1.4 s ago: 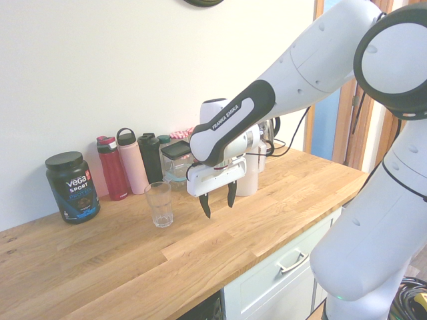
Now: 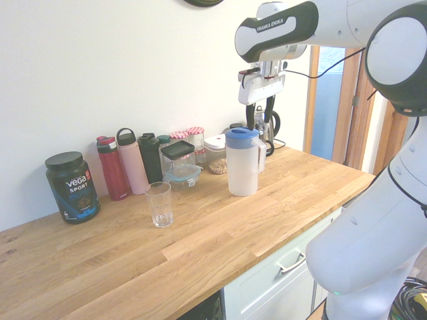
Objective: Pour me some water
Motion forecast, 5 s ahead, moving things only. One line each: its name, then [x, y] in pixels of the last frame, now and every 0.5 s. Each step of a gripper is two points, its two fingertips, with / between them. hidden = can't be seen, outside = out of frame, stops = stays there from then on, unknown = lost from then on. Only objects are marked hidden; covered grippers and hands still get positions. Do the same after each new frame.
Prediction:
translucent pitcher with blue lid: [243, 162] [243, 162] [243, 162] [242, 162] [241, 162] [237, 143] [220, 139] [195, 153] [193, 168] [192, 166] [191, 165]
robot gripper: [251, 131]/[267, 123] [249, 144]/[265, 135] [248, 156]/[263, 146] [251, 158]/[263, 149] [252, 158]/[259, 153] [251, 140]/[255, 137] [237, 134]/[240, 131] [213, 145]/[215, 141] [210, 157]/[211, 153] [210, 154]/[211, 150] [208, 151]/[210, 147]

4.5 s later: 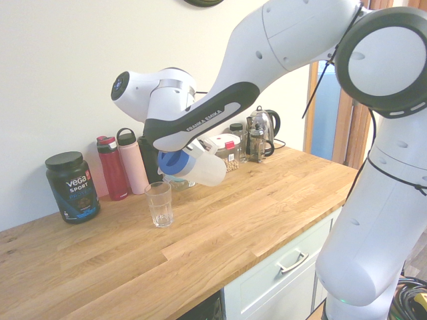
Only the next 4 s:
translucent pitcher with blue lid: [192, 166] [190, 165] [196, 160] [212, 149] [228, 137] [237, 140] [241, 152] [244, 158] [245, 164]
robot gripper: [210, 153]/[211, 150] [208, 150]/[209, 147] [213, 145]/[215, 142] [229, 137]/[231, 134] [244, 129]/[247, 125] [250, 136]/[254, 132] [251, 153]/[256, 150] [253, 157]/[258, 154] [254, 162]/[259, 159]

